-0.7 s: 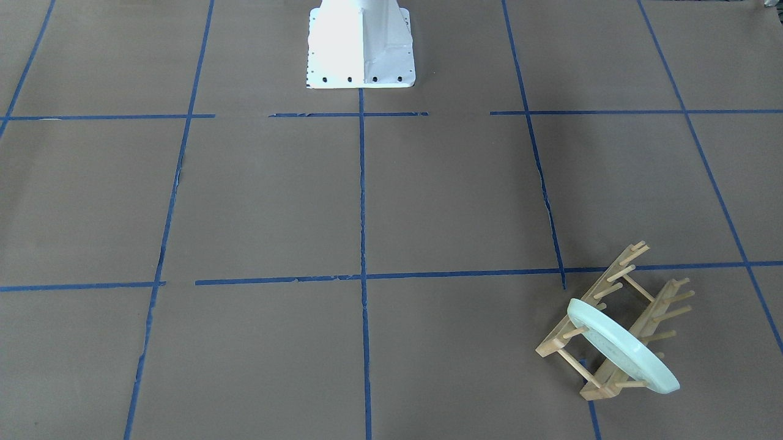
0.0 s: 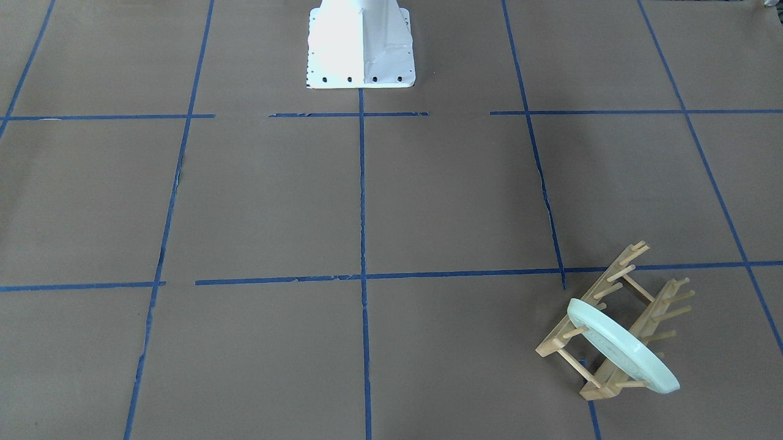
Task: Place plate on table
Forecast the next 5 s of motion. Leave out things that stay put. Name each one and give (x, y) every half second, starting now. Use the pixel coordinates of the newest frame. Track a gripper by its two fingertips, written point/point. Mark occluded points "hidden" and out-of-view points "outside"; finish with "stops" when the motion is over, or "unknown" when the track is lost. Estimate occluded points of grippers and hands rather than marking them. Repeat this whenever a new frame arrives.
pale green plate: (623, 346) (623, 346) (623, 346) (623, 346) (623, 346) (623, 346) (623, 346) (623, 346) (601, 321) (578, 295) (532, 266)
robot's left gripper: outside outside outside outside/(756, 266) (706, 293)/(700, 305) (667, 337)/(685, 366) (652, 348)/(665, 373) (651, 363)/(651, 364) (657, 354)/(657, 354) (677, 318)/(678, 318) (519, 284)/(519, 285)

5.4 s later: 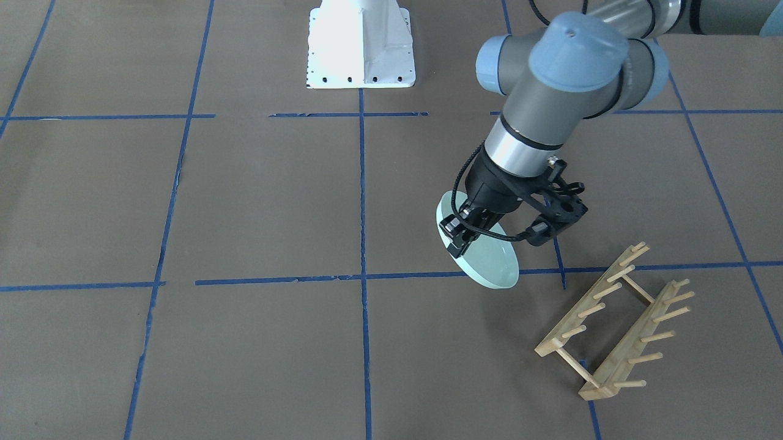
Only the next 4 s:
pale green plate: (478, 241) (474, 213) (470, 185) stops
robot's left gripper: (456, 253)/(455, 254) (446, 212)/(445, 213) (434, 195)/(433, 195) (446, 199)/(423, 207) (543, 230)/(493, 234) (769, 257)/(703, 243) outside outside outside

